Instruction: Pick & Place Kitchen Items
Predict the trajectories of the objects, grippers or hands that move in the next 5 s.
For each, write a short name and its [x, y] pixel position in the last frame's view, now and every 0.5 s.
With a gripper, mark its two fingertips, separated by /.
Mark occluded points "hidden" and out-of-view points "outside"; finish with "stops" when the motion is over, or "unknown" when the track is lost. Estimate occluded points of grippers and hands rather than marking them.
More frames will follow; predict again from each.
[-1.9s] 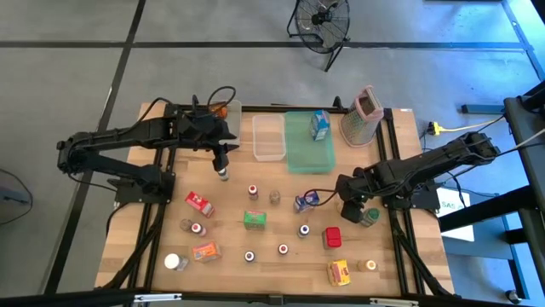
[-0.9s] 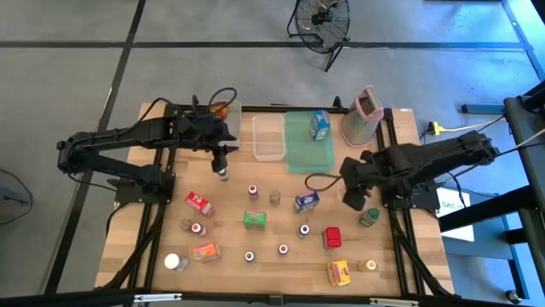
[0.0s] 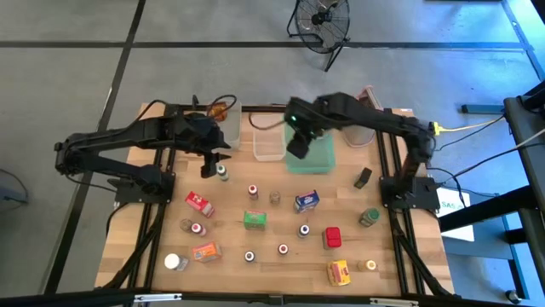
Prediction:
robot's left gripper: [230, 148]/[230, 157] [229, 152]/[229, 161] [233, 155]/[233, 163] [232, 154]/[232, 163] [232, 154]/[232, 163] [232, 154]/[232, 163] [232, 154]/[232, 163] [232, 154]/[232, 163] [232, 155]/[231, 163] [231, 155]/[232, 163] [220, 154]/[220, 162]
robot's right gripper: [296, 135]/[299, 129] [279, 115]/[283, 110] [274, 119]/[277, 114] [276, 120]/[279, 115] [277, 118]/[281, 114] [277, 120]/[281, 115] [277, 121]/[280, 117] [277, 122]/[281, 117] [276, 123]/[282, 116] [282, 117]/[288, 110] [287, 140]/[292, 132]

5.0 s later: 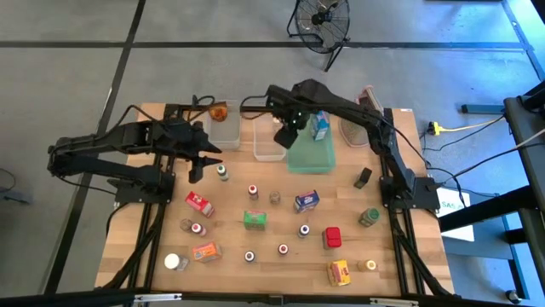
robot's left gripper: [221, 153]/[222, 161] [213, 155]/[213, 163] [213, 154]/[213, 165] [212, 164]/[207, 182] [199, 197]/[191, 211] [186, 207]/[182, 221] [173, 220]/[172, 236] [171, 210]/[174, 227] [179, 212]/[175, 230] [181, 216]/[180, 234] [181, 214]/[185, 231]
robot's right gripper: [288, 138]/[293, 129] [281, 174]/[284, 164] [284, 204]/[285, 192] [285, 213]/[287, 201] [271, 232]/[273, 219] [254, 254]/[255, 240] [249, 260]/[251, 246] [246, 262]/[249, 248] [249, 269]/[251, 254] stops

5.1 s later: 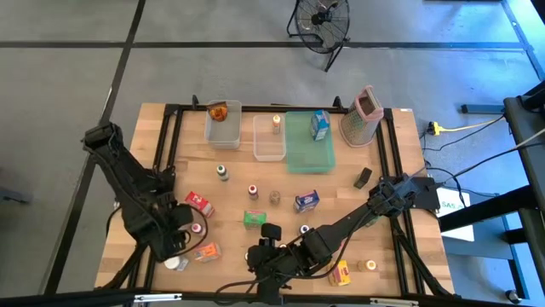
robot's left gripper: [181, 213]/[185, 230] [183, 215]/[186, 232] [182, 215]/[185, 231] [186, 216]/[188, 232] [186, 215]/[188, 231] [188, 215]/[190, 231] [187, 216]/[189, 230] [187, 218]/[188, 228] [182, 220]/[183, 230] [170, 207]/[171, 218] [182, 200]/[183, 212]

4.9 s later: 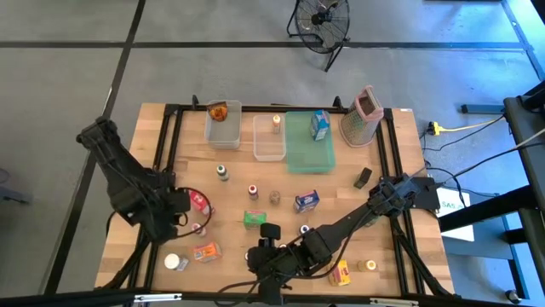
robot's left gripper: [180, 202]/[181, 214] [195, 170]/[196, 182] [202, 137]/[204, 148] [212, 116]/[216, 124] [211, 113]/[216, 119] [209, 108]/[215, 113] [209, 111]/[217, 114] [210, 112]/[218, 115] [210, 111]/[218, 114] [210, 115]/[218, 118] [212, 117]/[219, 120]
robot's right gripper: [251, 270]/[251, 255] [251, 270]/[251, 255] [251, 267]/[249, 253] [265, 259]/[262, 245] [265, 257]/[261, 244] [264, 259]/[261, 246] [269, 268]/[265, 255] stops

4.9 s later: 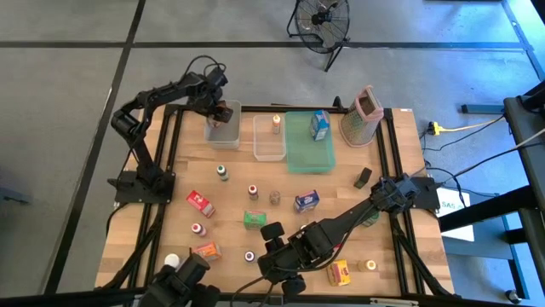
robot's left gripper: [211, 117]/[219, 120] [211, 117]/[219, 120] [211, 117]/[220, 121] [212, 116]/[221, 120] [206, 105]/[215, 110] [195, 116]/[202, 124] [189, 125]/[195, 134] [182, 139]/[187, 149] [190, 146]/[189, 158] [196, 162]/[193, 173] [205, 159]/[203, 170]
robot's right gripper: [272, 269]/[267, 257] [271, 269]/[267, 257] [271, 269]/[267, 257] [271, 269]/[267, 257] [270, 273]/[266, 261] [267, 271]/[264, 258] [259, 259]/[261, 246] [264, 269]/[270, 257] [266, 269]/[272, 259] [262, 268]/[268, 257] [261, 260]/[265, 248]

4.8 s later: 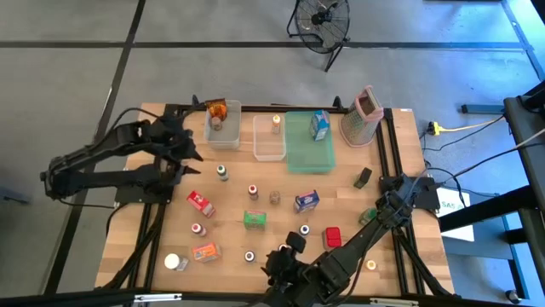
small white bottle with green label: [222, 173] [222, 173] [222, 173] [222, 173] [223, 173] [224, 174] [223, 173] [225, 166] [233, 149] [243, 133] [254, 122]
robot's left gripper: [203, 161]/[201, 172] [210, 162]/[208, 172] [217, 159]/[215, 169] [219, 164]/[217, 174] [222, 167]/[221, 177] [224, 169]/[222, 176] [222, 169]/[221, 176] [225, 163]/[224, 171] [231, 145]/[230, 153] [250, 122]/[249, 129] [255, 115]/[255, 121]
robot's right gripper: [262, 266]/[267, 255] [260, 254]/[263, 242] [272, 245]/[274, 234] [274, 245]/[276, 234] [274, 245]/[275, 234] [275, 245]/[277, 234] [277, 244]/[279, 233] [279, 244]/[281, 233] [280, 244]/[282, 234] [279, 242]/[282, 232] [285, 237]/[288, 227]

